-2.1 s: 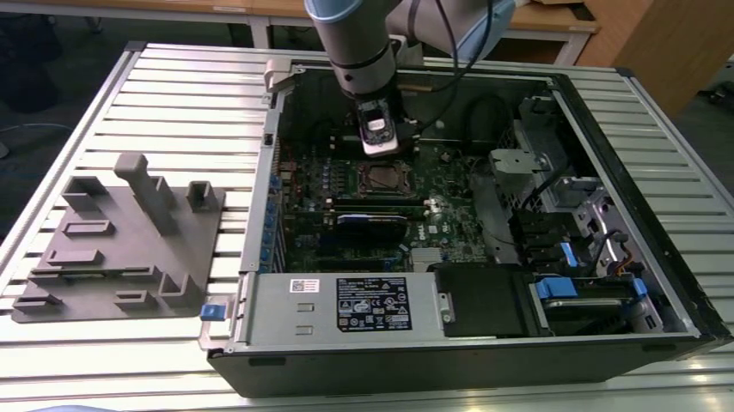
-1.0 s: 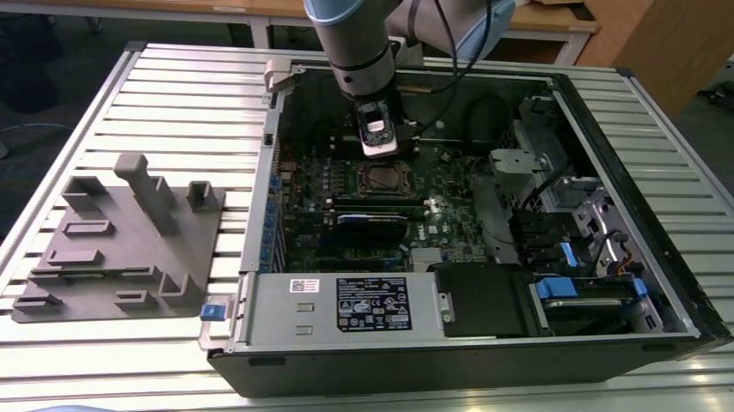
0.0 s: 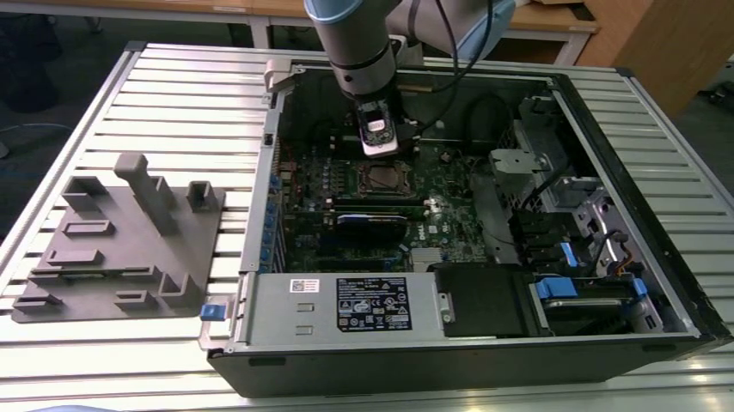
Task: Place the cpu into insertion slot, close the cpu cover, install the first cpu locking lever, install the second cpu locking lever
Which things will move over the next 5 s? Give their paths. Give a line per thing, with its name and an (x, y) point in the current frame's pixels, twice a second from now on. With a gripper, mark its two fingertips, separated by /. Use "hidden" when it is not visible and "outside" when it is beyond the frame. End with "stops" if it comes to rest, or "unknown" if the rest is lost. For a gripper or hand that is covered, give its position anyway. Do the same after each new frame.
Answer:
gripper: (394, 159)/(393, 159) (394, 160)/(393, 160) (394, 161)/(393, 161) (394, 161)/(393, 161) (395, 161)/(394, 161) (398, 160)/(397, 160) (400, 160)/(399, 160) (400, 155)/(400, 155) (402, 146)/(401, 146) stops

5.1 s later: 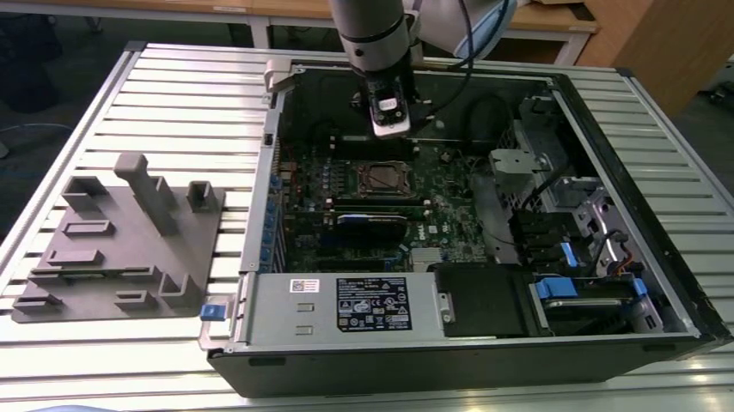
gripper: (402, 143)/(401, 143) (394, 150)/(393, 150) (385, 157)/(385, 157) (384, 157)/(384, 157) (383, 157)/(383, 156) (380, 156)/(379, 156) (378, 156)/(378, 156) (376, 156)/(376, 156) (377, 156)/(377, 156) (383, 156)/(382, 156) (391, 156)/(390, 156)

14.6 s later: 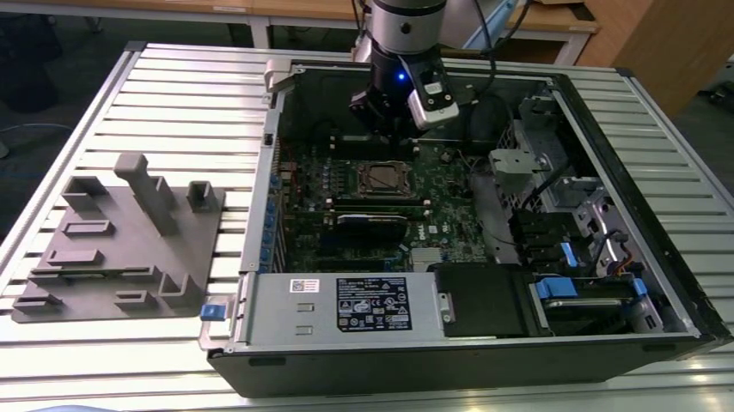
gripper: (395, 153)/(394, 153) (396, 160)/(395, 160) (396, 164)/(396, 164) (395, 169)/(395, 169) (395, 171)/(395, 171) (395, 171)/(394, 171) stops

